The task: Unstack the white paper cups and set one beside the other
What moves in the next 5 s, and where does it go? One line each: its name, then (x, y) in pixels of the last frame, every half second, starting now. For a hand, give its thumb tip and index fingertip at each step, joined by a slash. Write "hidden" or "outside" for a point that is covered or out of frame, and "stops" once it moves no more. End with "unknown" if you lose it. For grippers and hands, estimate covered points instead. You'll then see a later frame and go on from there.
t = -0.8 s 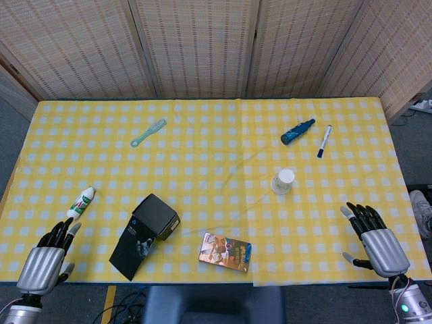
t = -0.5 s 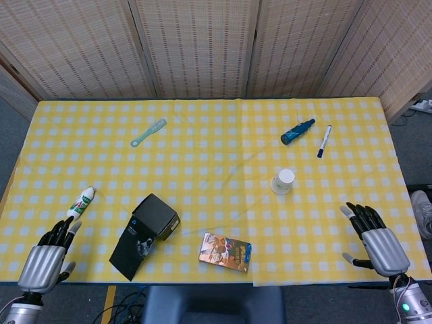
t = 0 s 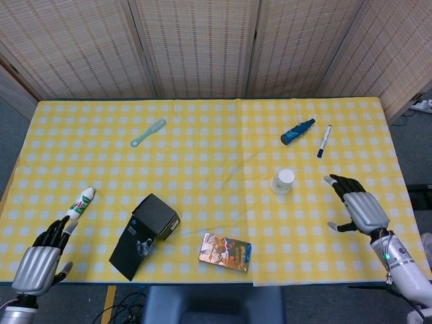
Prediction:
white paper cup: (283, 181) (283, 181) (283, 181) (283, 181) (283, 181) (282, 180) (280, 172) (267, 174) (253, 183) (249, 185) (248, 184)
left robot hand: (71, 263)/(76, 221) (64, 263)/(67, 221) (63, 262)/(66, 220) (64, 263)/(67, 221) (64, 262)/(68, 221) (65, 262)/(69, 220) (68, 263)/(74, 221) (65, 262)/(68, 220) (60, 264)/(61, 222) (59, 264)/(60, 222) (62, 263)/(64, 221)
right robot hand: (329, 223)/(325, 178) (292, 193)/(283, 153) (287, 191)/(280, 161) (288, 189)/(282, 163) (288, 187)/(283, 166) (288, 185)/(284, 166) (287, 179)/(283, 158) (274, 180)/(270, 160) (259, 188)/(254, 169) (261, 191)/(255, 160) (297, 206)/(293, 161)

